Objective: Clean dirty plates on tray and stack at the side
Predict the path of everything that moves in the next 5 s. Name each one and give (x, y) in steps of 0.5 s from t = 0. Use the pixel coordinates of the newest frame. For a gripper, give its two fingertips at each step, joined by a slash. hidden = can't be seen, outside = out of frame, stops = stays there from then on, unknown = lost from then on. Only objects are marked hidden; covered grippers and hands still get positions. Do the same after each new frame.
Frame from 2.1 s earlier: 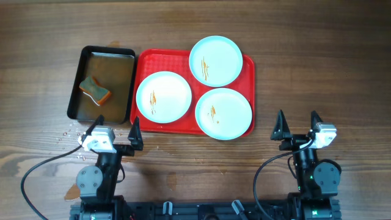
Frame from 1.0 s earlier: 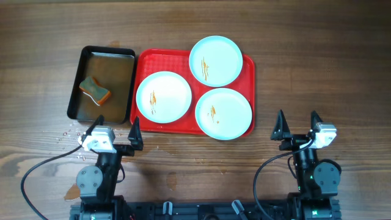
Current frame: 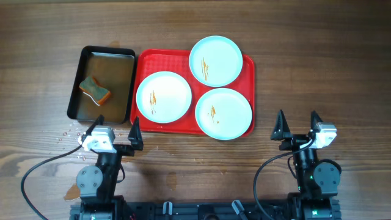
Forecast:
robot's left gripper: (103, 115)/(136, 117) (102, 113)/(134, 115) (90, 93)/(126, 92) (100, 85)/(131, 77) (103, 82)/(132, 73) (98, 83)/(127, 73) (94, 93)/(121, 76) (83, 99)/(106, 77) (85, 103)/(108, 82) (91, 94)/(102, 83) (96, 94)/(108, 82)
robot's right gripper: (281, 111)/(311, 111) (277, 108)/(307, 105) (263, 64)/(291, 55) (213, 60)/(236, 53) (187, 56)/(208, 51) (177, 64)/(198, 60) (178, 85)/(194, 81) (181, 88)/(191, 85) (184, 91)/(192, 90) (185, 91)/(185, 91) (185, 91)/(185, 91)

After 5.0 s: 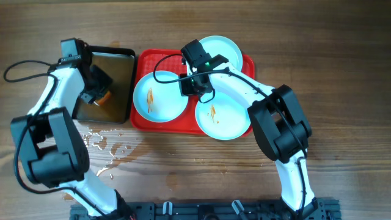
green and orange sponge: (97, 92) (97, 92) (98, 93) (110, 85) (141, 86) (149, 100) (154, 103) (160, 102) (167, 100) (157, 98) (156, 99)
light blue plate: (161, 97) (161, 97) (161, 97) (160, 96) (160, 96) (161, 99) (162, 97) (164, 94) stops
robot's left gripper: (96, 94)/(108, 82) (84, 97)/(96, 87) (94, 91)/(94, 91) (103, 76)/(103, 76) (141, 77)/(142, 77) (148, 99)/(148, 99) (156, 87)/(156, 87) (147, 107)/(147, 107) (168, 96)/(168, 96) (147, 97)/(147, 97) (148, 101)/(148, 101)

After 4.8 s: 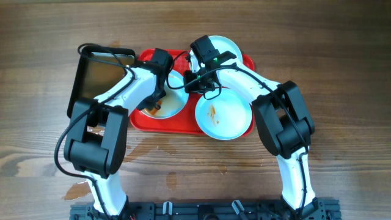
green and orange sponge: (152, 104) (164, 92) (165, 89) (175, 95) (166, 92) (159, 94) (168, 107) (142, 87) (125, 90) (118, 91) (117, 90)
light blue plate: (161, 93) (166, 88) (163, 92) (164, 94) (162, 95) (161, 100) (163, 102) (160, 97) (160, 97) (160, 97) (176, 71)
robot's left gripper: (145, 102)/(145, 102) (166, 86)/(166, 86) (164, 85)/(164, 85) (179, 91)/(179, 91) (159, 87)/(159, 87) (154, 93)/(154, 93) (168, 105)/(168, 105) (140, 83)/(140, 83) (116, 87)/(116, 87) (113, 86)/(113, 86) (113, 84)/(113, 84)
robot's right gripper: (186, 90)/(186, 90) (190, 88)/(190, 88) (187, 89)/(187, 89) (188, 90)/(188, 90) (185, 91)/(185, 91) (185, 92)/(185, 92) (185, 92)/(186, 92) (184, 92)/(185, 92) (174, 95)/(189, 95) (185, 96)/(185, 96) (200, 64)/(200, 64)

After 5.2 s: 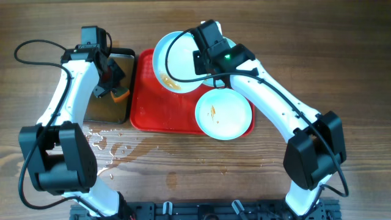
light blue plate: (181, 62) (173, 77) (169, 99) (177, 93) (186, 88) (189, 75) (186, 57) (182, 62) (242, 58) (290, 68) (286, 83)
robot's right gripper: (207, 57)/(207, 57) (195, 60)/(195, 60) (188, 99)/(188, 99) (197, 106)/(197, 106) (211, 83)/(211, 83) (208, 64)/(208, 64) (200, 53)/(200, 53) (200, 56)/(200, 56) (291, 38)/(291, 38) (313, 90)/(313, 90) (284, 81)/(296, 89)

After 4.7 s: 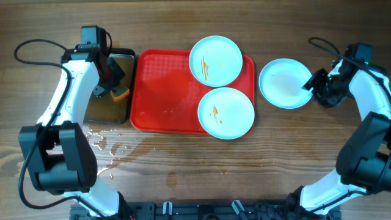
green and orange sponge: (117, 90) (117, 90) (117, 90) (117, 90) (117, 90) (117, 90) (117, 90) (117, 90) (125, 90) (140, 90) (151, 93)
light blue plate: (226, 113) (226, 113) (226, 113) (215, 122) (209, 123) (206, 120) (186, 106) (169, 101) (165, 102) (163, 100) (162, 99)
robot's left gripper: (113, 84)/(113, 84) (113, 84)/(113, 84) (113, 83)/(113, 83) (113, 83)/(113, 83) (113, 83)/(113, 83) (113, 83)/(113, 83) (113, 83)/(113, 83) (113, 83)/(113, 83) (115, 83)/(115, 83) (133, 81)/(133, 81) (148, 88)/(149, 88)
robot's right gripper: (303, 88)/(313, 98) (257, 96)/(269, 101) (251, 118)/(258, 120) (245, 125)/(246, 125) (207, 104)/(208, 104) (225, 110)/(239, 108) (215, 108)/(216, 108) (191, 98)/(199, 99) (190, 97)/(196, 98) (187, 98)/(189, 98) (187, 100)/(187, 100)

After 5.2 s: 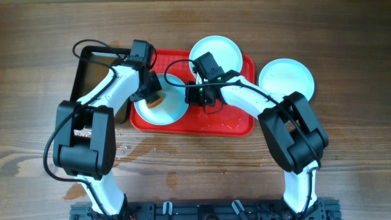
green and orange sponge: (152, 97) (162, 103) (155, 112) (159, 95) (161, 89) (164, 92) (160, 98) (157, 105) (146, 102) (134, 97) (121, 93)
robot's left gripper: (150, 93)/(150, 93) (165, 98)/(165, 98) (150, 111)/(150, 111) (152, 89)/(152, 89) (170, 86)/(170, 86) (163, 89)/(163, 89) (147, 105)/(147, 105) (150, 117)/(150, 117) (157, 77)/(157, 77) (118, 71)/(118, 71) (115, 84)/(115, 84)

